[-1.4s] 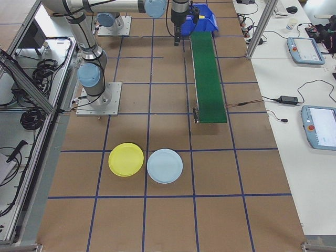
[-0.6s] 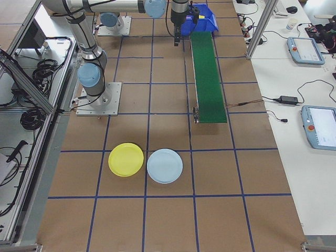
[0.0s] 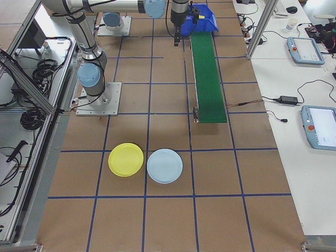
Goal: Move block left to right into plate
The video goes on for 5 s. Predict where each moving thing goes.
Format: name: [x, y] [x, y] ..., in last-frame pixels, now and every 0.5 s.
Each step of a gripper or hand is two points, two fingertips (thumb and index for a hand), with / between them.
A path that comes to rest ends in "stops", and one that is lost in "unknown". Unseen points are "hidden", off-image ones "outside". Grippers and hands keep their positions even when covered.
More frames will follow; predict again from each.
robot's left gripper: outside [188, 4]/[188, 10] [184, 14]/[184, 20] [182, 20]/[182, 26] [184, 19]/[184, 25] [189, 17]/[189, 23] [189, 22]/[189, 25] [193, 15]/[192, 18] [196, 1]/[195, 4] [196, 14]/[195, 18] [202, 27]/[200, 34]

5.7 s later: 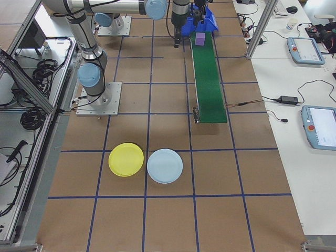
yellow block: hidden hidden hidden hidden hidden [201, 19] [203, 12] [204, 7] [200, 17] [196, 27] [196, 33]
robot's left gripper: [205, 18]/[203, 26] [208, 3]/[205, 12] [205, 10]/[203, 17] [203, 12]/[202, 20] [202, 16]/[201, 23] [200, 24]/[200, 26] [204, 17]/[204, 18] [205, 7]/[205, 9] [200, 22]/[199, 24] [197, 26]/[194, 33] [199, 22]/[197, 29]
robot's right gripper: [176, 35]/[176, 47] [180, 42]/[179, 54] [189, 61]/[186, 74] [199, 73]/[198, 86] [204, 74]/[203, 88] [206, 72]/[205, 86] stops

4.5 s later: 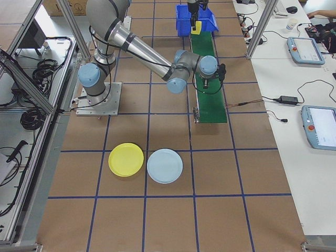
purple block: hidden [205, 78] [205, 80] [207, 85] [208, 89] [201, 100] [191, 113] [179, 134] [168, 154] [168, 156] [168, 159]
yellow block: [196, 28] [196, 33] [196, 38] [196, 41] [197, 44] [197, 47] [198, 50] [199, 54] [199, 57] [200, 60] [200, 64]
robot's left gripper: [197, 26]/[194, 33] [200, 21]/[197, 28] [197, 2]/[195, 10] outside outside stops
robot's right gripper: [206, 69]/[206, 84] [207, 69]/[206, 84] [207, 70]/[205, 85] [207, 73]/[206, 87] [210, 83]/[210, 90] [210, 93]/[210, 96] [202, 104]/[201, 108] [177, 132]/[178, 137] [170, 146]/[171, 162] [170, 146]/[170, 163] [185, 123]/[185, 139]

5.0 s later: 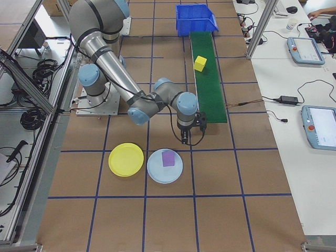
yellow block: [200, 64] [200, 68] [200, 72] [201, 75] [201, 79] [201, 83] [198, 89] [196, 96] [176, 113] [145, 136] [137, 144]
human hand: [312, 19]/[308, 18] [314, 20]/[309, 19] [316, 21]/[309, 19] [321, 18]/[316, 17] [329, 14]/[325, 13] [332, 11]/[329, 10] [331, 11]/[327, 9] [330, 10]/[325, 8] outside outside outside
robot's right gripper: [184, 125]/[184, 140] [201, 100]/[198, 114] [210, 81]/[204, 95] [212, 73]/[206, 87] [212, 73]/[206, 86] [211, 75]/[204, 88] [204, 85]/[203, 88] [203, 92]/[203, 94] [177, 110]/[176, 113] [147, 134]/[146, 137] [134, 144]/[129, 160]

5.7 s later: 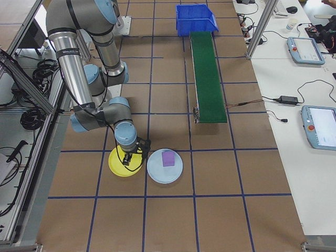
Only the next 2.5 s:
human hand: [328, 5]/[322, 2] [329, 9]/[325, 7] [331, 14]/[327, 12] [329, 17]/[325, 14] [325, 19]/[320, 14] [325, 19]/[320, 14]
robot's right gripper: [135, 145]/[130, 161] [167, 121]/[164, 136] [183, 82]/[182, 94] [185, 42]/[187, 54] [176, 31]/[178, 43] [177, 33]/[179, 45]

